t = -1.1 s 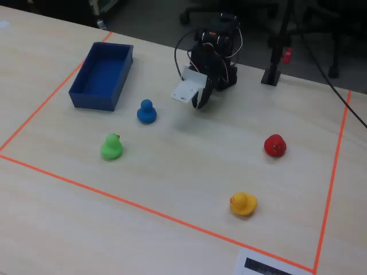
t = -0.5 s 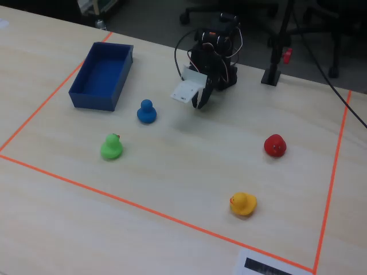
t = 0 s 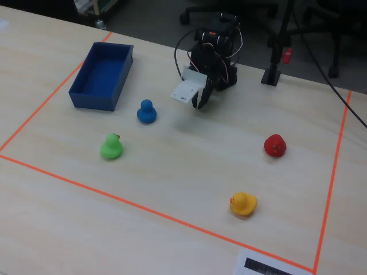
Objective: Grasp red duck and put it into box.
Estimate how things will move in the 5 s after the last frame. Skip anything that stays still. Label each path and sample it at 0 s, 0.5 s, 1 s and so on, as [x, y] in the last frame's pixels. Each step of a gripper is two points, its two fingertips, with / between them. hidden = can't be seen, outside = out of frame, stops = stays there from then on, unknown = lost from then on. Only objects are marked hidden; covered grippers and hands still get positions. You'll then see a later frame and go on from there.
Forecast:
red duck: [275, 146] [275, 146] [275, 146] [275, 146] [275, 146] [275, 146] [275, 146] [275, 146] hidden hidden [270, 137]
black robot gripper: [195, 107]/[199, 109] [195, 107]/[199, 109] [195, 107]/[199, 109] [195, 107]/[199, 109] [195, 107]/[199, 109] [209, 113]/[217, 114] [233, 123]/[247, 123] [258, 132]/[277, 131] [272, 144]/[295, 142] [276, 149]/[294, 148] [265, 136]/[278, 136]

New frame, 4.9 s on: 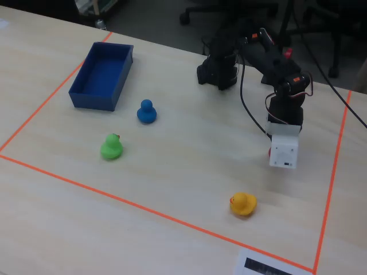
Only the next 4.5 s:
red duck: [279, 150] [231, 87] [105, 50] [99, 61] [93, 71] [91, 76] stops
black robot gripper: [276, 149]/[288, 150] [224, 84]/[238, 84] [107, 49]/[112, 56] [101, 58]/[105, 66] [95, 67]/[97, 76] [105, 69]/[106, 76] [124, 66]/[126, 69] [146, 74]/[148, 75] [169, 88]/[172, 90] [193, 103]/[196, 105]

